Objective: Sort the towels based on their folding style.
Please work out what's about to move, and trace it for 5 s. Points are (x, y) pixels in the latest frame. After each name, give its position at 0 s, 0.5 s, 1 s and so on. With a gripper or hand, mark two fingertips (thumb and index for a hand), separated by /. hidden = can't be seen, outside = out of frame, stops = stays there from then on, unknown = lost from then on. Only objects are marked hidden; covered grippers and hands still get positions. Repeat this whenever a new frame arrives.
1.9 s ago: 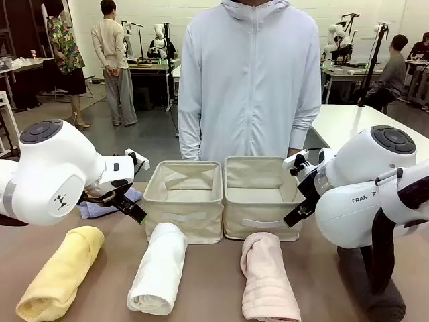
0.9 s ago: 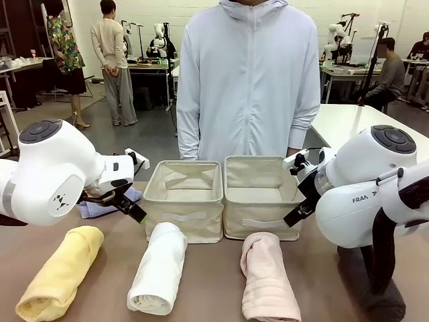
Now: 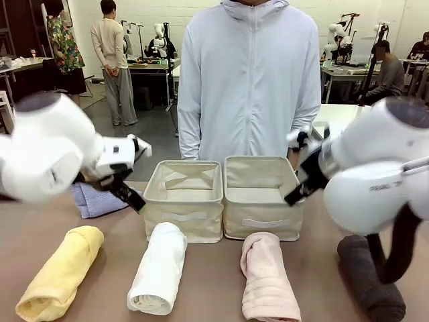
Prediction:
hand on the left: outside outside outside outside outside outside outside outside outside (214, 138)/(208, 142) (135, 190)/(118, 200)
robot's left gripper: (142, 214)/(122, 199) (121, 142)/(102, 127) (118, 126)/(98, 111) (117, 129)/(100, 116) (116, 129)/(100, 116) (115, 129)/(100, 116) (114, 130)/(101, 117) (54, 91)/(60, 83) outside outside outside
robot's right gripper: (310, 193)/(286, 208) (332, 98)/(297, 120) (334, 83)/(297, 106) (333, 94)/(299, 108) (396, 84)/(396, 70) (422, 89)/(426, 72) (421, 89)/(426, 72) outside outside outside outside

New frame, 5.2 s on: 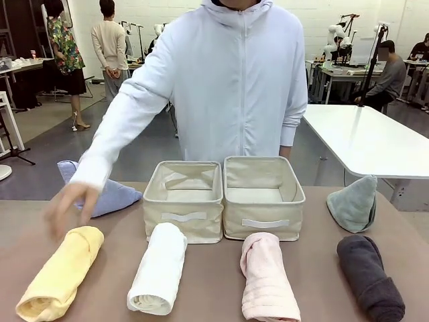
yellow rolled towel: (62, 274) (61, 275) (112, 207) (216, 148) (253, 170) (256, 188) stops
hand on the left: (83, 225)/(58, 238) (76, 277)/(34, 286) (123, 202)/(92, 211) (220, 142)/(216, 159) (269, 168)/(272, 179) (265, 176)/(269, 184) outside outside outside outside outside
robot's left gripper: outside outside outside outside (30, 160)/(33, 149) (45, 168)/(46, 154) (46, 168)/(47, 154) (49, 171)/(50, 157) (60, 174)/(61, 164) (68, 177)/(71, 169) (72, 178)/(73, 176)

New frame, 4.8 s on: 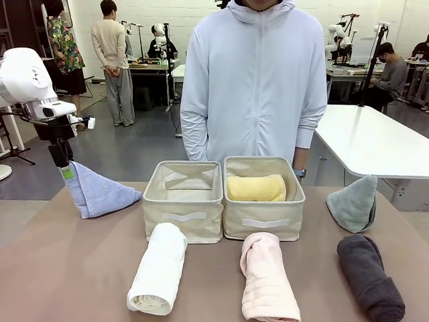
pink rolled towel: (269, 279) (269, 279) (269, 279) (269, 279) (269, 280) (273, 262) (279, 204) (268, 189) (261, 191) (260, 197) (261, 197)
blue triangle-folded towel: (95, 193) (90, 192) (85, 192) (65, 165) (40, 127) (43, 127) (73, 128) (121, 134) (153, 149) (168, 166) (173, 178)
hand on the left: outside outside outside (238, 186)/(228, 205) (278, 258)/(254, 292) (280, 247)/(261, 280) (279, 190)/(275, 209) (281, 176)/(275, 193) (278, 184)/(277, 195) (275, 186)/(272, 196) outside
robot's left gripper: (71, 177)/(74, 171) (71, 179)/(73, 175) (71, 178)/(72, 177) (43, 143)/(44, 142) (3, 92)/(5, 90) (10, 92)/(12, 90) (44, 93)/(47, 91) (105, 99)/(108, 97) (136, 112)/(139, 111) (149, 134)/(152, 133) (157, 146)/(160, 145)

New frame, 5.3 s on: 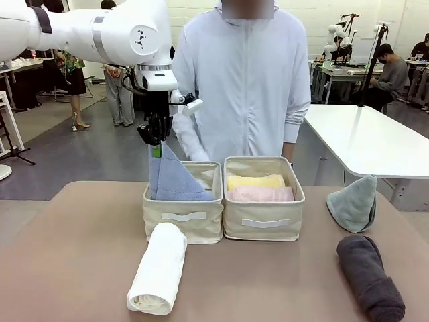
dark gray rolled towel: (370, 278) (370, 278) (370, 278) (370, 278) (370, 278) (370, 278) (370, 278) (370, 278) (371, 279) (371, 280) (373, 251)
blue triangle-folded towel: (174, 184) (172, 189) (171, 194) (169, 199) stops
hand on the right: outside outside outside outside outside outside (286, 169)/(290, 180) (328, 136)/(324, 151) (343, 207)/(365, 223) (350, 282)/(401, 295) (350, 252)/(406, 261)
robot's left gripper: (158, 155)/(160, 153) (155, 175)/(158, 174) (154, 185)/(160, 182) (155, 184)/(165, 178) (151, 180)/(169, 170) (148, 171)/(168, 161) (46, 97)/(79, 86) (26, 114)/(53, 100) (26, 104)/(55, 90) (4, 87)/(34, 73) outside/(8, 94)

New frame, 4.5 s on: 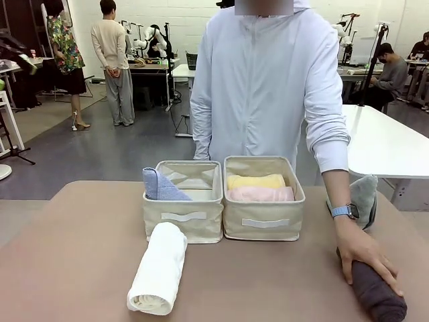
dark gray rolled towel: (371, 280) (373, 251) (375, 221) (304, 197) (262, 194) (263, 211) stops
hand on the right: (350, 282)/(401, 295) (350, 252)/(406, 261) (349, 221)/(411, 227) (283, 189)/(318, 207) (244, 181)/(264, 199) (248, 192)/(266, 201) (257, 162)/(265, 173) outside outside outside outside
robot's left gripper: (4, 87)/(34, 73) outside/(8, 94) outside/(8, 113) stops
robot's right gripper: outside outside outside outside (416, 156)/(411, 160) (407, 165)/(400, 170) (408, 165)/(401, 170) (403, 165)/(378, 170) (384, 181)/(356, 184) (387, 180)/(358, 183) (378, 185)/(350, 187)

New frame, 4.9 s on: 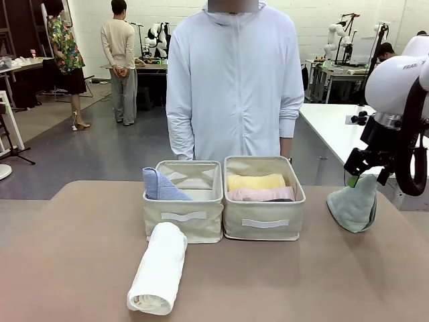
white rolled towel: (159, 269) (159, 269) (159, 269) (159, 269) (159, 270) (161, 270) (188, 230) (228, 171) (247, 159) (257, 170) (257, 174)
gray-green triangle-folded towel: (355, 205) (355, 205) (355, 205) (355, 205) (354, 205) (351, 200) (334, 180) (345, 163) (389, 156) (401, 160) (401, 160)
hand on the left: outside outside (226, 171)/(221, 178) (215, 196)/(203, 204) (184, 274)/(143, 283) (180, 278)/(141, 294) (201, 224)/(167, 243) (241, 161)/(224, 181) (273, 163)/(262, 172) (285, 180)/(275, 185) (285, 183)/(275, 189)
robot's right gripper: (381, 183)/(352, 186) (381, 186)/(349, 187) (381, 189)/(349, 189) (368, 196)/(363, 196) (366, 196)/(365, 196) (365, 195)/(360, 195) (359, 163)/(352, 165) (341, 154)/(335, 157) outside outside outside

